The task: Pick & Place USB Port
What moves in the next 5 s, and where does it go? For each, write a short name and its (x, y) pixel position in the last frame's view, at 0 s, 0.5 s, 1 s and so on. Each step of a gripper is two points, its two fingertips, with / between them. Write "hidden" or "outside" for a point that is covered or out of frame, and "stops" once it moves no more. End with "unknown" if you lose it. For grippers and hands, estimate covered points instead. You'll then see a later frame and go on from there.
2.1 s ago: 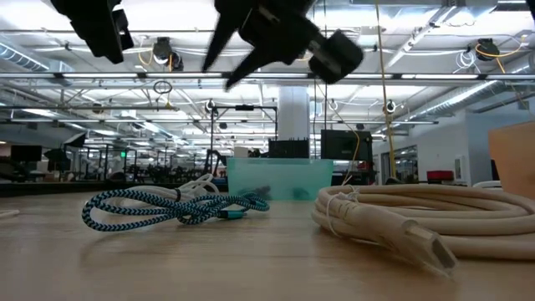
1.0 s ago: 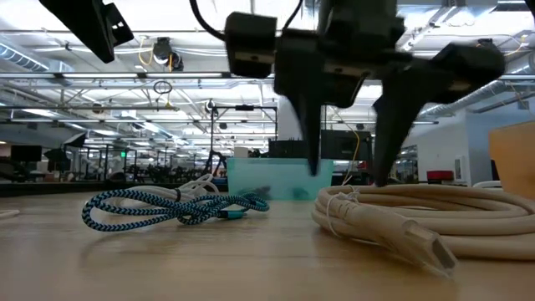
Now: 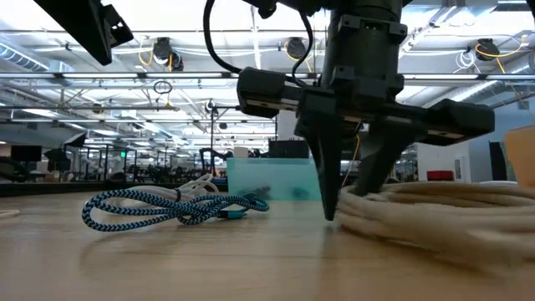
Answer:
beige coiled cable: (451, 224) (339, 92) (443, 2) hidden hidden hidden hidden hidden hidden hidden hidden
robot's left gripper: (106, 64)/(104, 62) (118, 57)/(116, 55) (121, 56)/(119, 54) (152, 36)/(151, 33) (168, 31)/(168, 28) (177, 52)/(177, 49) (191, 51)/(192, 48) (194, 50)/(195, 47) (199, 52)/(200, 49) (195, 47)/(195, 44) (198, 43)/(199, 41)
robot's right gripper: (327, 209)/(348, 213) (259, 94)/(265, 96) outside outside outside outside outside outside outside outside outside

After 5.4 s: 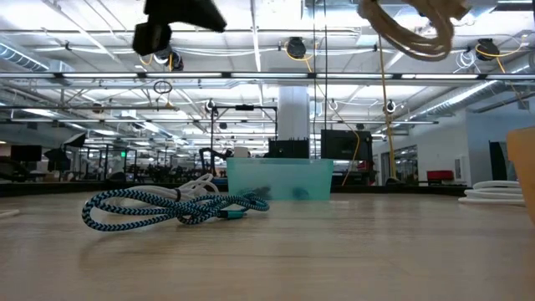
robot's left gripper: (222, 29)/(223, 26) (254, 8)/(254, 5) outside outside outside outside outside outside outside outside outside

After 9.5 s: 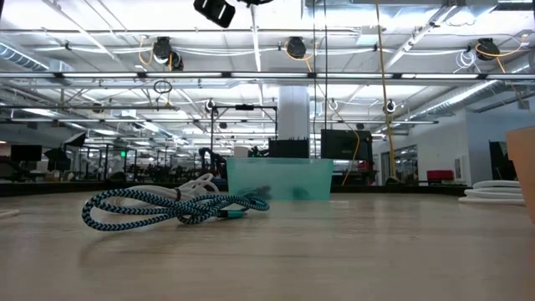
robot's left gripper: outside outside outside outside outside outside (242, 11)/(243, 9) (231, 16)/(232, 15) (220, 29)/(221, 28) (217, 37)/(218, 35) (209, 75)/(210, 73)

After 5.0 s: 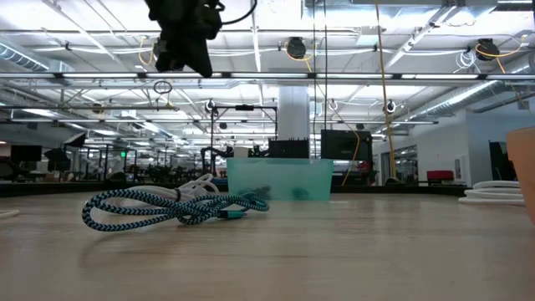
robot's left gripper: (209, 75)/(210, 73) (220, 74)/(221, 72) (219, 72)/(220, 70) (220, 72)/(221, 70) (220, 72)/(221, 69) (220, 71)/(221, 68) stops

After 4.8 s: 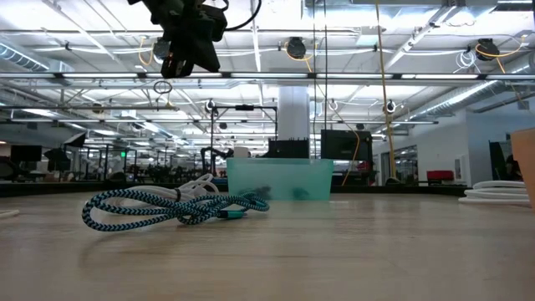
robot's left gripper: (216, 69)/(217, 67) (215, 70)/(216, 68) (215, 70)/(216, 68) (213, 71)/(214, 69) (213, 73)/(214, 71) (213, 73)/(214, 71) (208, 76)/(209, 74) stops

